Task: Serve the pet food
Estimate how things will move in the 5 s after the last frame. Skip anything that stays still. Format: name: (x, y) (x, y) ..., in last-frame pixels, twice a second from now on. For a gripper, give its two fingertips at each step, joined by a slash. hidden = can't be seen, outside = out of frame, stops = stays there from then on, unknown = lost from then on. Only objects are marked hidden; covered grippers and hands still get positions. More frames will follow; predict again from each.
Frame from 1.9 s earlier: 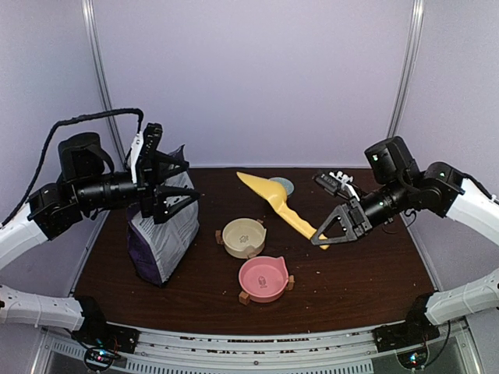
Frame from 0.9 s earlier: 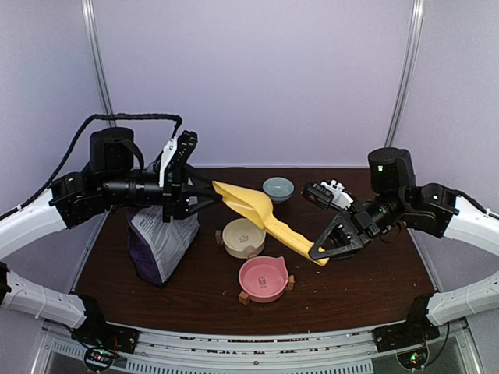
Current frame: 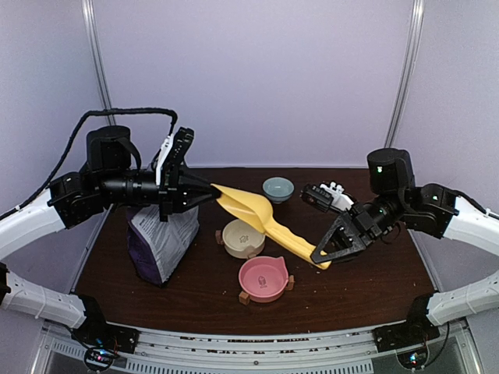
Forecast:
yellow plastic scoop: (264, 220) (267, 217) (258, 207) (253, 197) (255, 196) (258, 197) (260, 195) (262, 194) (273, 193) (278, 197) (280, 199)
robot's left gripper: (220, 191)/(220, 193) (221, 197)/(221, 198) (215, 201)/(215, 201) (208, 193)/(208, 193) (211, 194)/(211, 194) (215, 196)/(215, 196) (214, 194)/(214, 194) (177, 156)/(189, 153) (142, 164)/(167, 169) (143, 169)/(161, 175) (153, 173)/(153, 174)
robot's right gripper: (312, 260)/(309, 263) (307, 255)/(303, 262) (310, 219)/(310, 224) (307, 194)/(306, 196) (295, 199)/(294, 200) (290, 201)/(290, 202) (289, 200)/(289, 200) (291, 197)/(292, 198) (300, 200)/(303, 200) (305, 205)/(308, 204) (305, 205)/(308, 205)

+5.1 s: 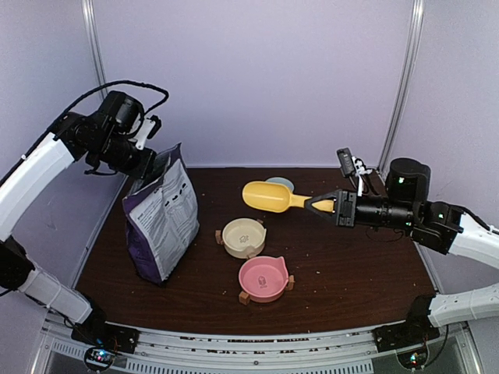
yellow plastic scoop: (280, 199) (282, 200) (284, 206) (276, 222) (263, 247) (253, 262) (247, 264) (249, 239) (243, 224) (229, 237) (216, 247)
purple and white pet food bag: (161, 218) (150, 176) (175, 223) (192, 252) (188, 247) (183, 242) (179, 239) (176, 238) (176, 239) (179, 240) (180, 243)
robot's left gripper: (150, 169)/(150, 169) (140, 129)/(140, 129) (191, 234)/(191, 234) (212, 273)/(212, 273) (211, 250)/(211, 250) (203, 243)/(204, 243) (197, 233)/(197, 233) (198, 232)/(198, 232) (200, 232)/(200, 232) (203, 232)/(204, 232) (206, 228)/(206, 228)
robot's right gripper: (305, 204)/(308, 204) (304, 206)/(307, 206) (306, 212)/(309, 212) (301, 224)/(304, 223) (289, 259)/(293, 257) (271, 262)/(275, 260) (260, 266)/(265, 264) (276, 239)/(281, 238) (264, 233)/(269, 232) (249, 244)/(254, 242) (224, 242)/(231, 241)

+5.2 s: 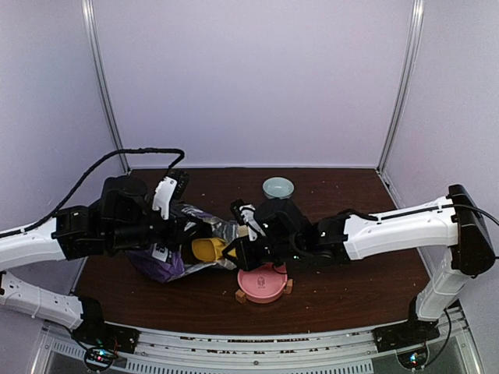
yellow plastic scoop: (212, 249) (217, 246) hidden hidden hidden hidden hidden hidden hidden (195, 248) (202, 239)
robot's left gripper: (200, 221)/(200, 222) (221, 229)/(221, 229) (166, 184)/(189, 185) (145, 224)/(165, 217) (155, 230)/(168, 227) (161, 232)/(164, 231) (160, 230)/(160, 230) stops
robot's right gripper: (227, 252)/(233, 250) (228, 247)/(234, 245) (224, 245)/(231, 243) (224, 245)/(231, 243) (224, 244)/(231, 242) (226, 240)/(232, 238) (211, 242)/(217, 239) (208, 255)/(213, 252) (205, 256)/(211, 254) (210, 253)/(214, 253) (223, 237)/(228, 239)

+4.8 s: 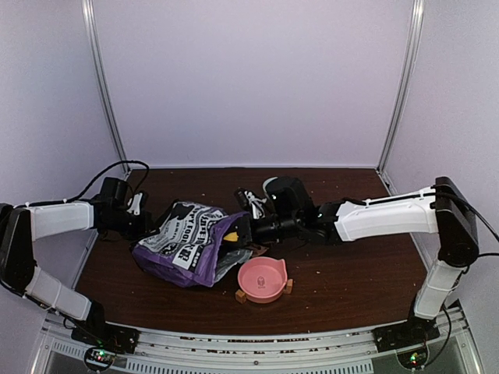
yellow plastic scoop: (202, 241) (203, 236) (194, 230) (189, 229) (188, 229) (188, 229) (188, 227) (199, 223) (218, 216) (233, 205) (241, 200)
purple and white pet food bag: (186, 245) (185, 243) (180, 239) (177, 238) (177, 238) (177, 238) (176, 237) (176, 233) (174, 230) (172, 226) (172, 225)
robot's left gripper: (159, 232)/(159, 232) (144, 216)/(159, 213) (156, 198)/(176, 202) (180, 216)/(202, 225) (191, 222)/(219, 237) (187, 226)/(216, 245) (185, 224)/(204, 236) (192, 226)/(193, 226) (184, 215)/(184, 215) (181, 209)/(181, 209) (179, 202)/(179, 203)
robot's right gripper: (219, 241)/(223, 242) (222, 233)/(226, 236) (216, 224)/(220, 227) (208, 224)/(212, 226) (208, 223)/(213, 226) (209, 223)/(213, 225) (209, 222)/(214, 224) (215, 220)/(220, 222) (240, 218)/(243, 222) (259, 205)/(260, 211) (268, 202)/(269, 207)

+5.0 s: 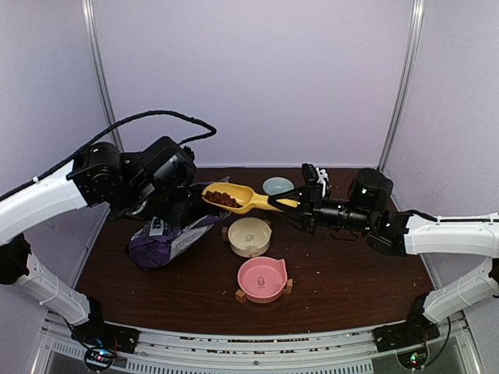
yellow plastic scoop: (242, 199) (270, 197) (289, 202) (288, 220) (287, 231) (284, 225) (283, 224) (281, 222) (277, 223) (277, 221) (273, 202)
robot's left gripper: (179, 202)/(179, 202) (176, 198)/(176, 198) (176, 198)/(176, 198) (176, 198)/(177, 198) (177, 198)/(177, 198) (178, 198)/(178, 198) (179, 199)/(180, 199) (180, 199)/(180, 199) (181, 199)/(182, 199) (182, 199)/(183, 199) (192, 204)/(192, 204)
robot's right gripper: (270, 200)/(270, 206) (301, 187)/(300, 193) (313, 208)/(313, 213) (307, 225)/(309, 230) (304, 233)/(307, 237) (301, 225)/(305, 228) (299, 223)/(303, 226) (295, 221)/(300, 223) (288, 221)/(294, 221) (288, 221)/(294, 220) (308, 196)/(312, 196)

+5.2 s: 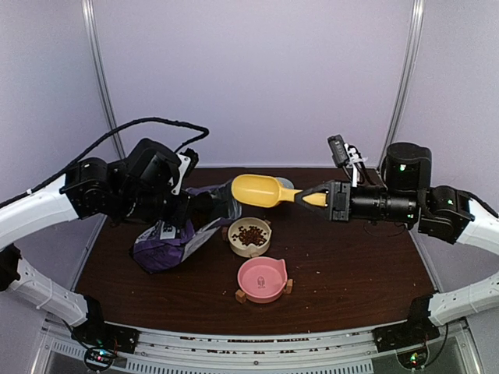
yellow plastic scoop: (271, 193) (246, 207) (235, 221) (218, 232) (207, 237) (200, 238) (197, 241) (193, 245) (206, 238) (224, 228) (235, 221)
purple and white pet food bag: (181, 227) (181, 230) (183, 233) (186, 237) (186, 241) (187, 236) (186, 237) (185, 238) (186, 237) stops
robot's left gripper: (192, 205)/(192, 206) (193, 211)/(194, 211) (196, 215)/(197, 215) (207, 223)/(207, 223) (210, 226)/(210, 226) (212, 223)/(212, 223) (213, 230)/(213, 230) (210, 229)/(210, 229) (208, 222)/(208, 222) (203, 218)/(204, 218) (198, 213)/(199, 213)
robot's right gripper: (296, 198)/(299, 198) (265, 213)/(270, 212) (251, 213)/(258, 210) (225, 236)/(232, 233) (213, 241)/(220, 239) (222, 235)/(229, 232) (209, 248)/(215, 246) (201, 252)/(206, 251) (216, 244)/(220, 245) (241, 226)/(244, 230) (261, 218)/(263, 224)

